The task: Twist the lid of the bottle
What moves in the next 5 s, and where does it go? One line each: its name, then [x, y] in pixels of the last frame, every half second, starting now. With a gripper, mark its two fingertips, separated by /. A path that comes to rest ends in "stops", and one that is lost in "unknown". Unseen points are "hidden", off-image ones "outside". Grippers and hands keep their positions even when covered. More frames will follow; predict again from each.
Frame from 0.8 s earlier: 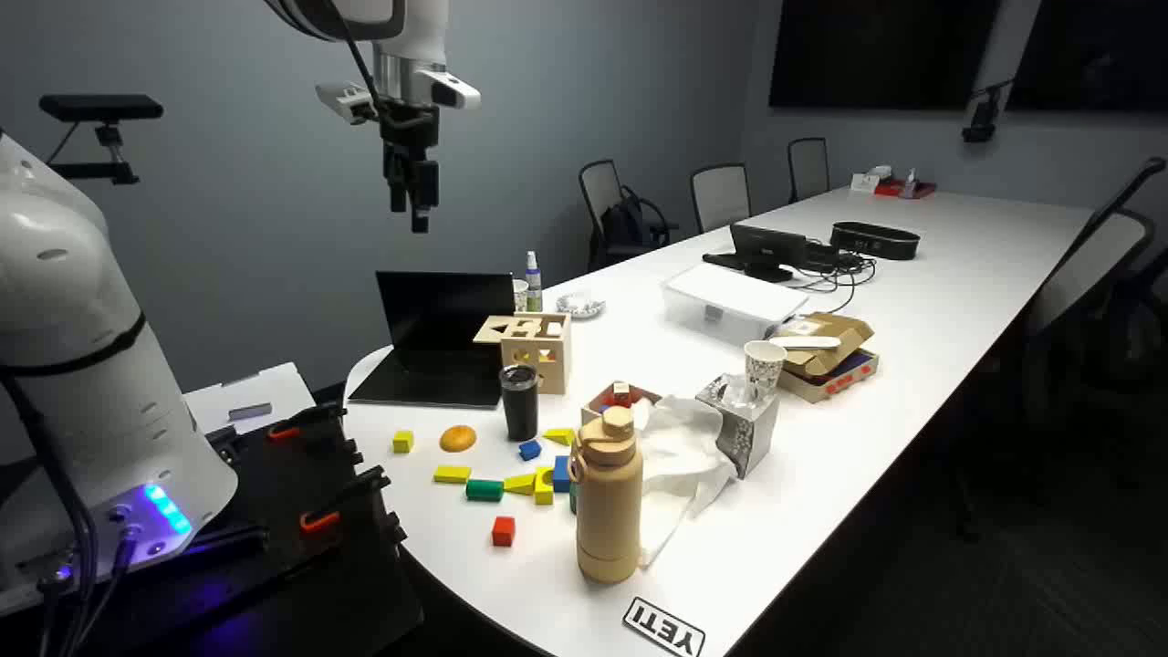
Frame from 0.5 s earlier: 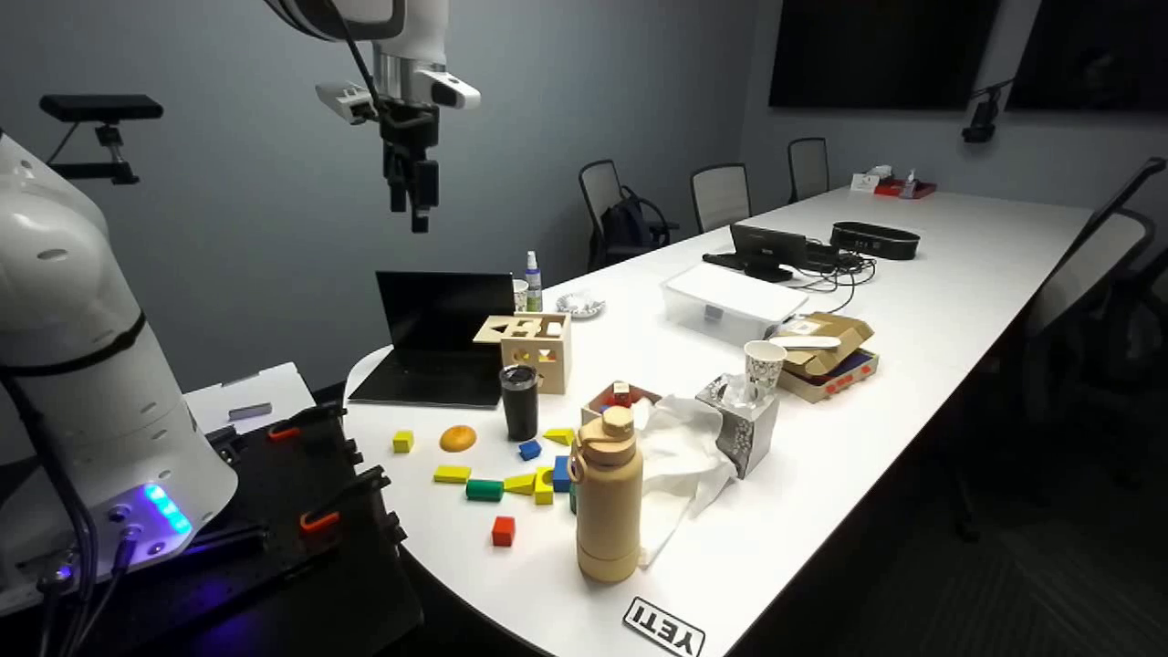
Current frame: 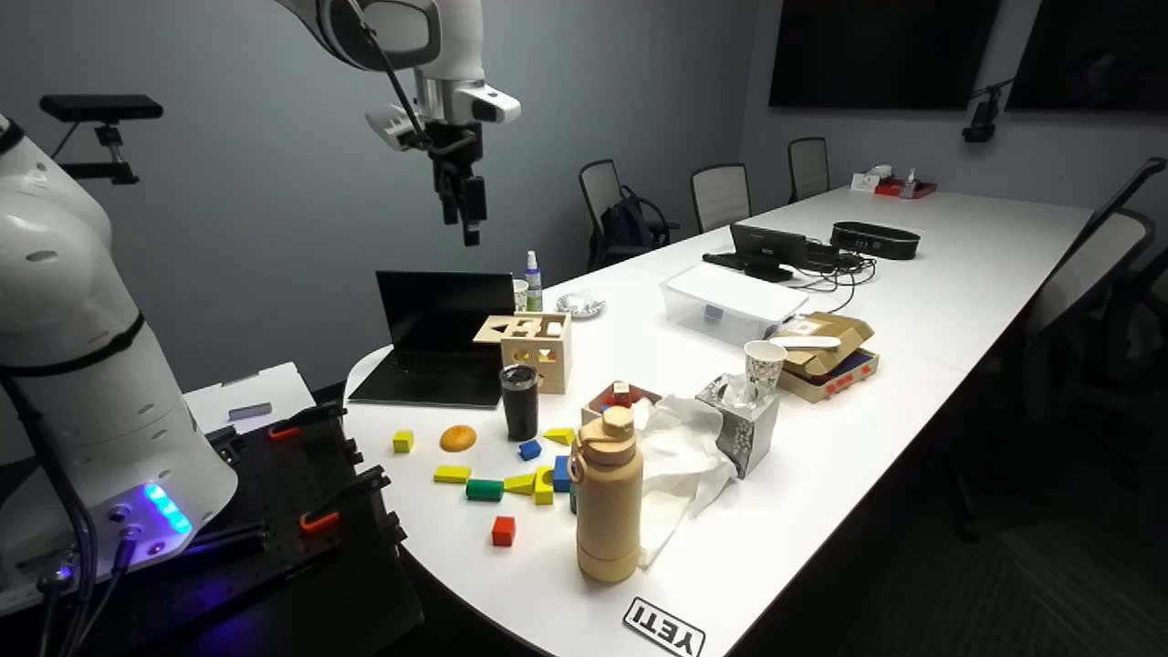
gripper: [472, 243]/[451, 224] [572, 279]/[550, 259] [642, 321]/[618, 300] [662, 347]/[641, 321] [634, 385]/[620, 355] [606, 410]/[600, 377] [598, 427]/[597, 391] [603, 429]/[602, 394] [609, 431]/[609, 395] [614, 435]/[613, 416] [614, 428]/[612, 410]

